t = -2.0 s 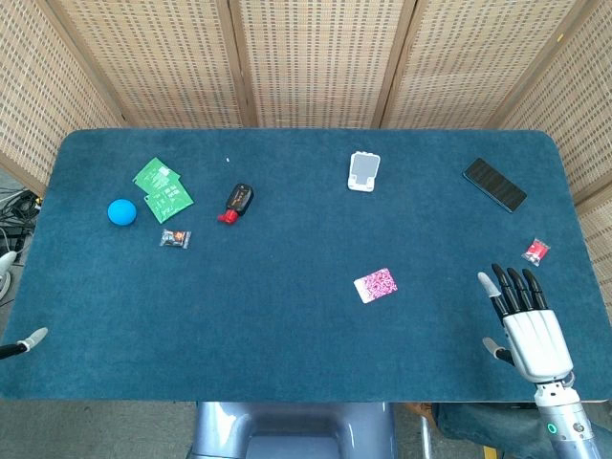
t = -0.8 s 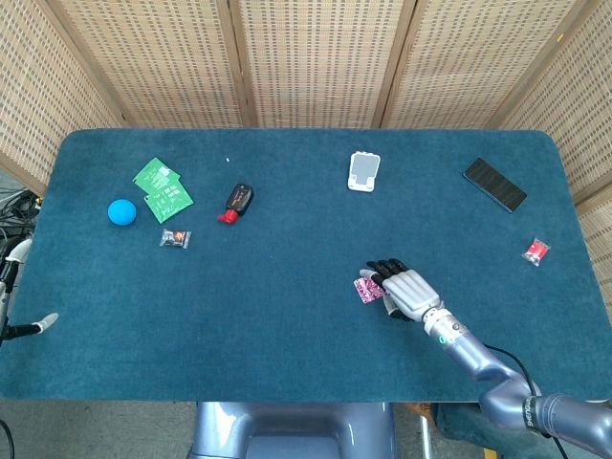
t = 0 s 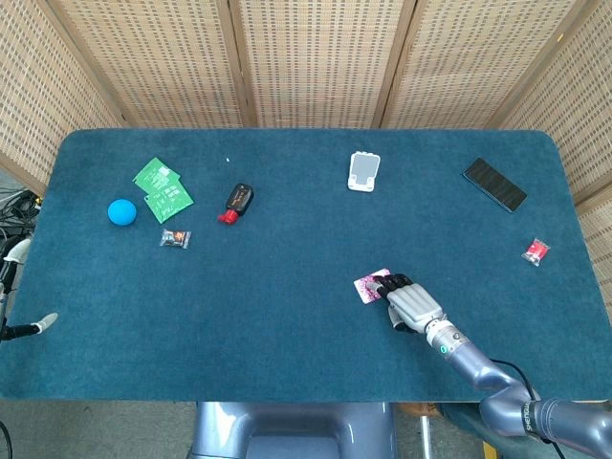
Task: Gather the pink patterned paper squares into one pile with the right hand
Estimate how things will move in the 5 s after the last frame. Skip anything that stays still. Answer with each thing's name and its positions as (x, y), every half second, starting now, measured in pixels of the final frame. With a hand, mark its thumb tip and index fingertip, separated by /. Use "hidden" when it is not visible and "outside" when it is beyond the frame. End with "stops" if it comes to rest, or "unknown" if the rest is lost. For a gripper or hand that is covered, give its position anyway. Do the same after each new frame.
pink patterned paper square: (376, 286) (368, 308) (358, 336) (356, 340) stops
pink patterned paper square: hidden (370, 303) (370, 303) (370, 303) (377, 303) (392, 304) (402, 306) stops
right robot hand: (389, 309)/(367, 285) (384, 330)/(360, 307) (379, 357)/(350, 337) (378, 337)/(348, 313) (387, 326)/(362, 305) (404, 333)/(382, 312) (427, 340)/(403, 317) (421, 323)/(391, 278) (396, 303)/(372, 266) (383, 299)/(360, 268) (381, 301)/(359, 273)

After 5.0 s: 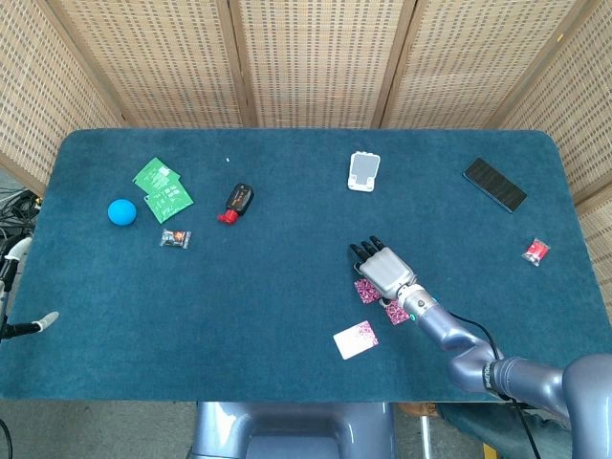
pink patterned paper square: (375, 286) (375, 286) (375, 286) (375, 284) (374, 284) (373, 284) (367, 297) (357, 328) (352, 337) stops
right robot hand: (381, 301)/(359, 273) (380, 301)/(359, 273) (379, 300)/(359, 273) (377, 299)/(357, 273) (376, 299)/(356, 272) (374, 299)/(355, 272) (370, 312)/(348, 285) (361, 341)/(335, 315) (357, 351)/(329, 324) (360, 353)/(333, 326) (361, 354)/(335, 327)

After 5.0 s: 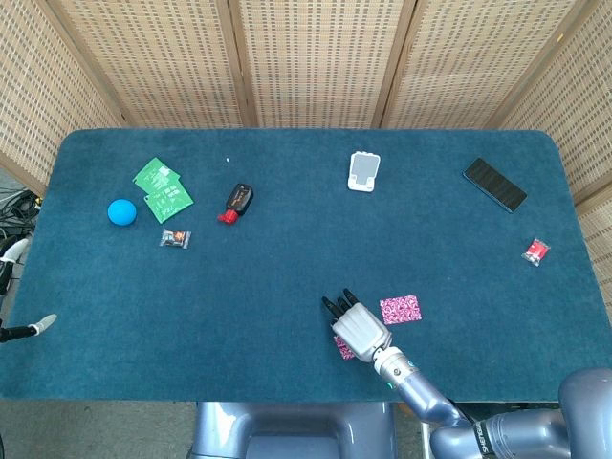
right robot hand: (361, 354)/(335, 327) (361, 355)/(332, 326) (366, 336)/(338, 305) (406, 327)/(385, 290) (405, 328)/(388, 294) stops

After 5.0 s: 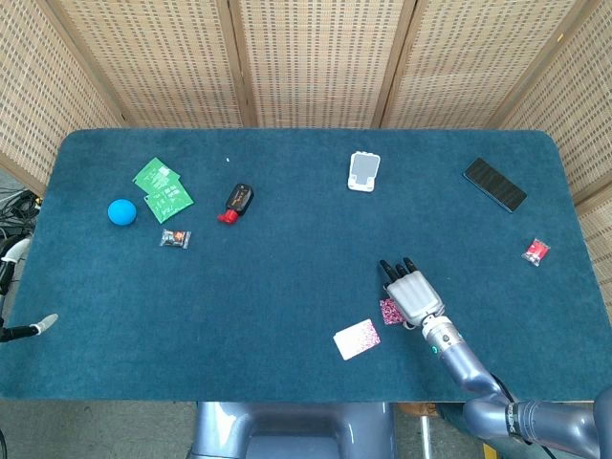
pink patterned paper square: (401, 310) (400, 307) (387, 316) (366, 333) (359, 338) stops
right robot hand: (404, 324)/(390, 295) (404, 321)/(389, 292) (393, 329)/(375, 300) (375, 344)/(353, 314) (367, 349)/(344, 322) (367, 350)/(344, 323) (366, 351)/(343, 323) (365, 352)/(342, 324) (365, 352)/(341, 324) (366, 353)/(338, 322) (391, 331)/(363, 284)

